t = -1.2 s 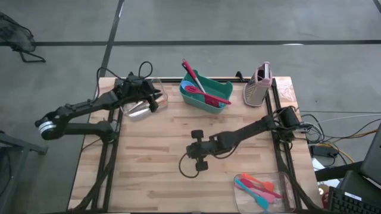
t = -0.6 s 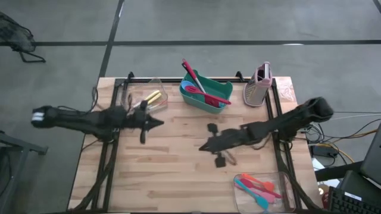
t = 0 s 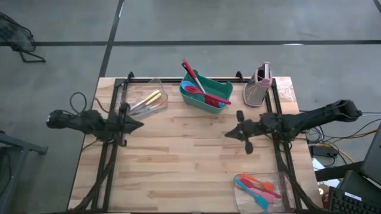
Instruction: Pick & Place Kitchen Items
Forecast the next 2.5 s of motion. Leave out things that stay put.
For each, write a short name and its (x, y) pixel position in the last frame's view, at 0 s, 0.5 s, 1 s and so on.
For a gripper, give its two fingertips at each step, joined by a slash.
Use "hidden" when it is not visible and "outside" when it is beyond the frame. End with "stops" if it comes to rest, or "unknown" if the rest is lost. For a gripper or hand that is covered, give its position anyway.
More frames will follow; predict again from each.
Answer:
robot's right gripper: (224, 136)/(224, 135) (238, 128)/(238, 128) (245, 127)/(245, 127) stops

